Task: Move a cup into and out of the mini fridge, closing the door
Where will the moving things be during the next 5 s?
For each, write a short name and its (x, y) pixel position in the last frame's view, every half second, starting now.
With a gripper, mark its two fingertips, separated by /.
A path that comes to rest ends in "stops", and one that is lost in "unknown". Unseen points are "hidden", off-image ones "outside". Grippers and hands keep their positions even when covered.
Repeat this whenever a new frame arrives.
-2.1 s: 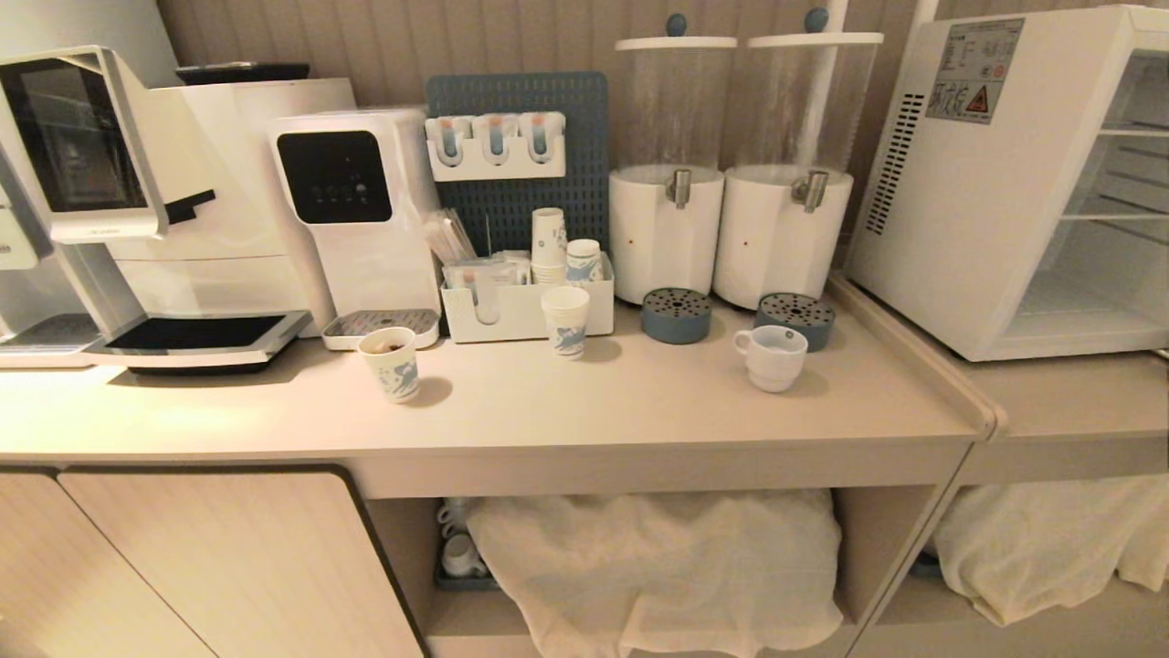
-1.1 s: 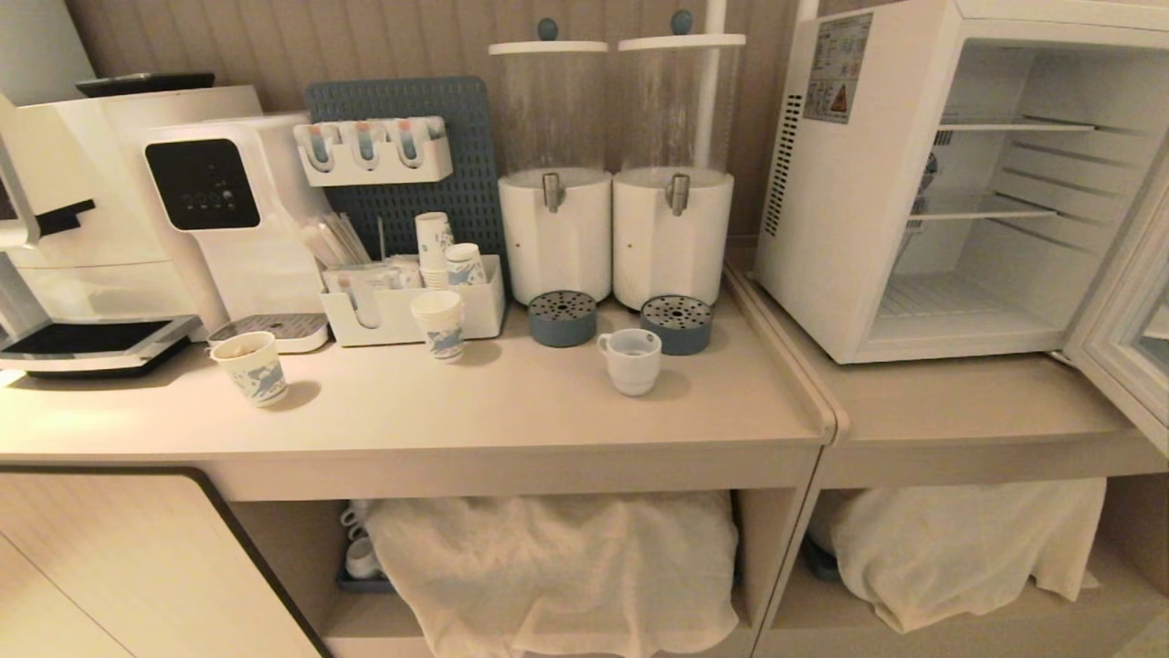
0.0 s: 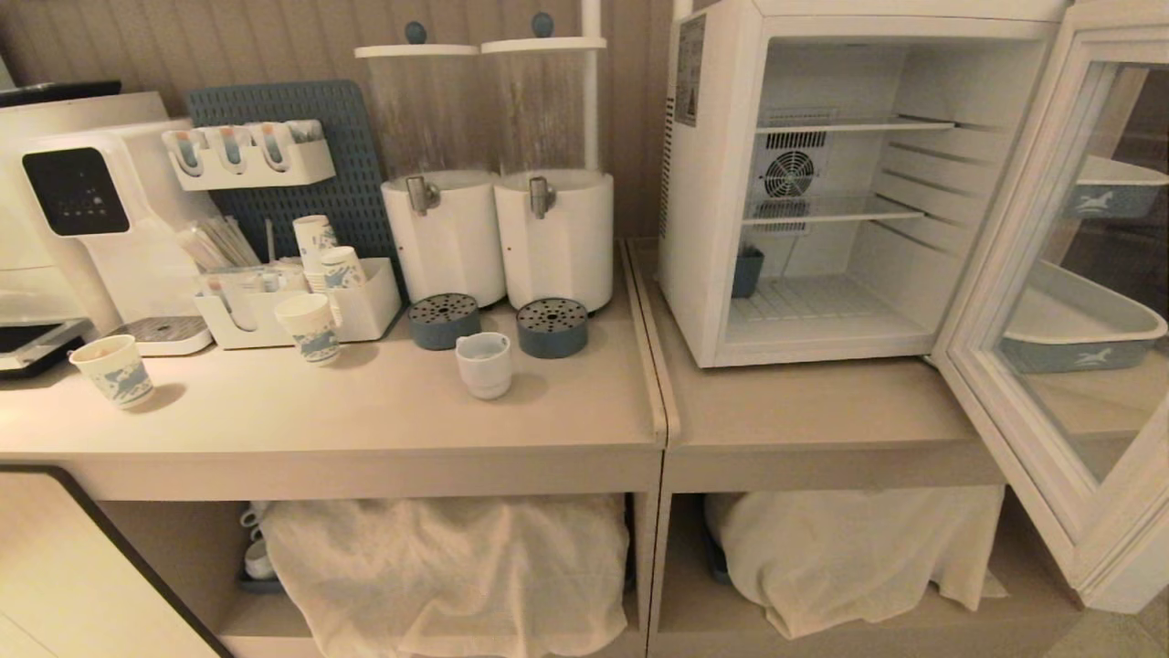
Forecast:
white mini fridge glass door: (1076, 302) (1033, 291) (974, 289) (934, 285) stops
robot's right gripper: outside outside outside outside outside outside outside outside (1128, 377)/(1128, 376) (1063, 328)/(1062, 327) (930, 301)/(930, 301)

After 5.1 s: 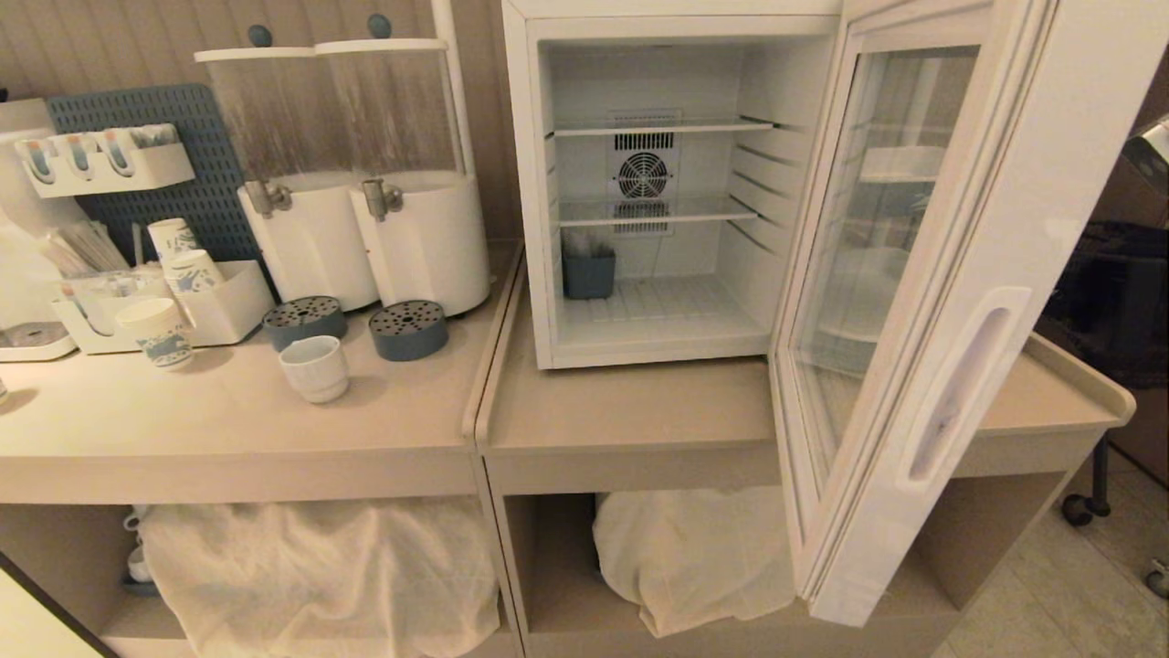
white mini fridge glass door: (932, 285) (831, 257) (731, 229) (685, 204) (687, 194) stops
robot's right gripper: (921, 299)/(921, 298) (848, 260)/(849, 260) (758, 205)/(760, 205) (709, 193)/(711, 193) (683, 204)/(685, 204) (703, 207)/(705, 207) (911, 106)/(913, 106) outside outside outside outside

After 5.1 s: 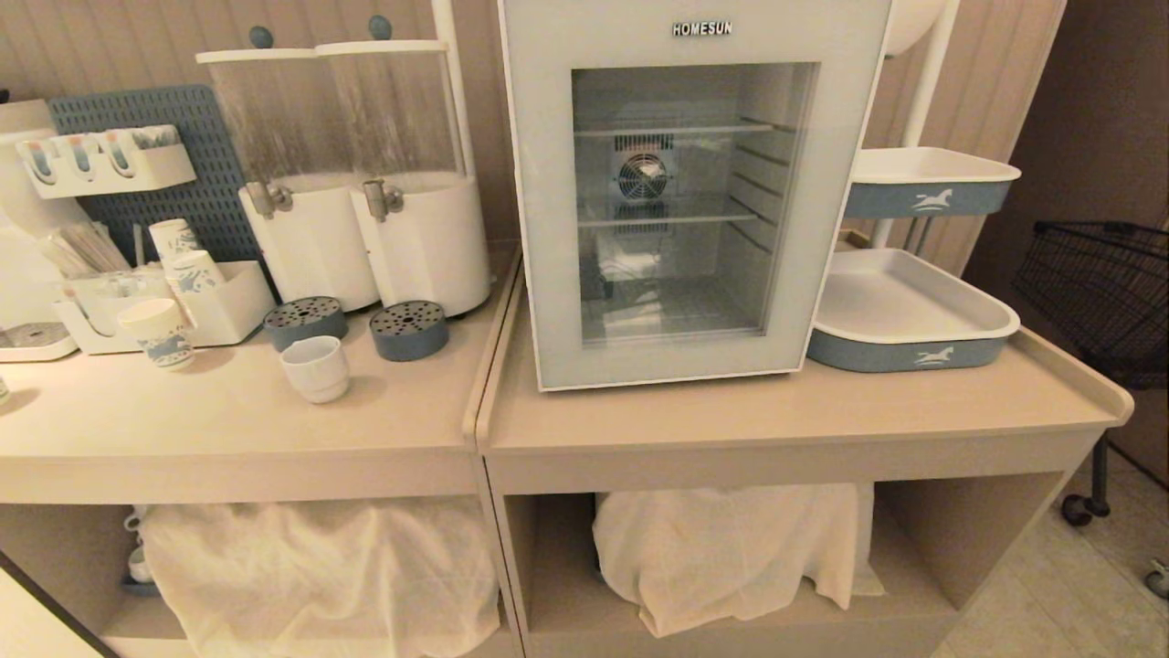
white mini fridge glass door: (687, 194) (687, 194) (687, 194) (687, 194) (737, 187) (800, 179) (856, 172) (900, 167) (950, 164) (1003, 165) (1032, 166)

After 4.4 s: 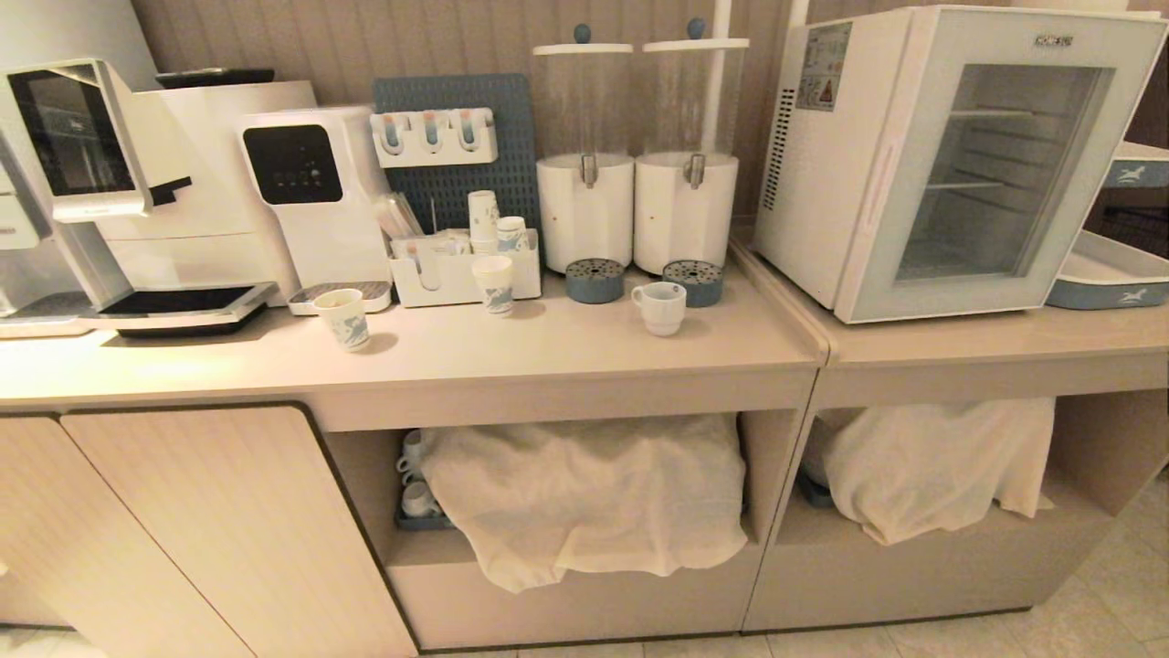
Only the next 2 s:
white mini fridge glass door: (997, 164) (1026, 166) (1036, 166) stops

